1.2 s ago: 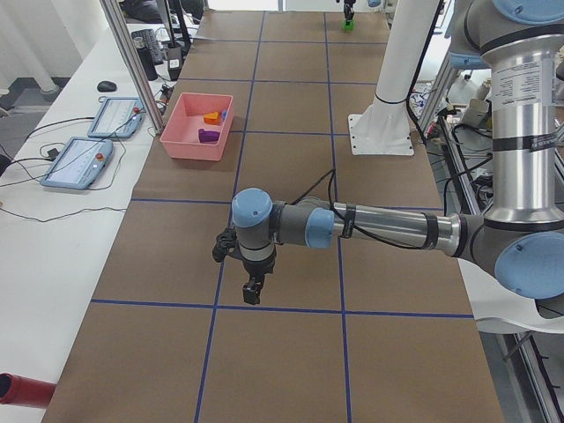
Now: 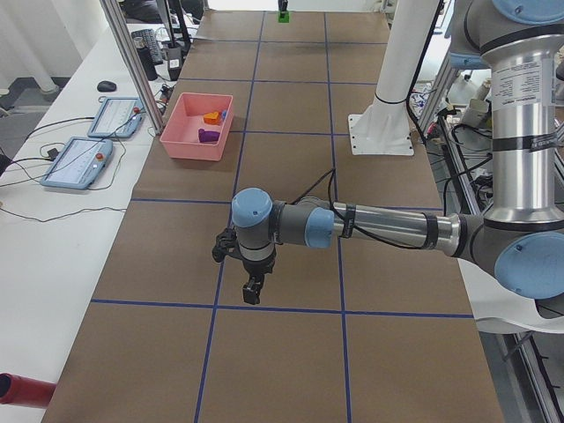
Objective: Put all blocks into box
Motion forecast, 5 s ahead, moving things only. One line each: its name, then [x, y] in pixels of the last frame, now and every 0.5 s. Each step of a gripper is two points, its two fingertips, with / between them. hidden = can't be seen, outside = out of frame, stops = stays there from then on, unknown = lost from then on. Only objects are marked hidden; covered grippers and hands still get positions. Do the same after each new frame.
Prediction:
green block: [283, 17] [258, 34] [234, 52] [219, 80] [206, 104] [210, 111] [214, 118] [218, 124] stops
robot's left gripper: [256, 301]/[268, 274] [255, 300]/[267, 272] [254, 299]/[266, 272] [253, 300]/[266, 272] [253, 300]/[265, 273] [253, 301]/[266, 273] [253, 301]/[266, 273] [256, 311]/[268, 282] [256, 317]/[267, 287] [257, 314]/[267, 282] [256, 309]/[266, 278]
robot's right gripper: [281, 18]/[280, 16] [253, 25]/[253, 23] [233, 53]/[234, 50] [213, 78]/[214, 74] [203, 106]/[206, 102] [208, 120]/[211, 115] [202, 111]/[208, 99] [203, 87]/[207, 74] [213, 58]/[215, 48] [242, 32]/[240, 24] [280, 13]/[278, 5]

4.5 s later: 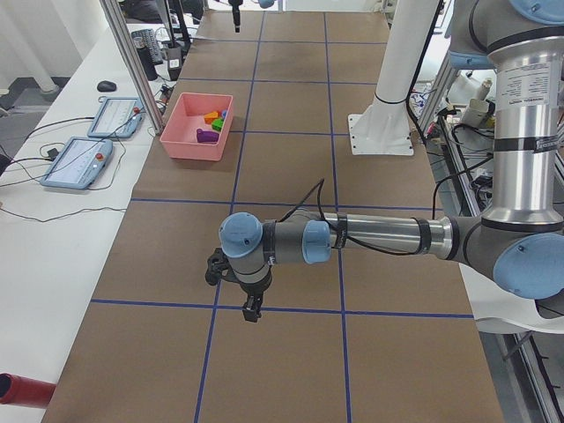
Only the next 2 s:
robot's right gripper: [244, 31]/[242, 23] [281, 12]/[280, 4] [292, 12]/[289, 4] [295, 13]/[292, 5] [296, 14]/[293, 8]

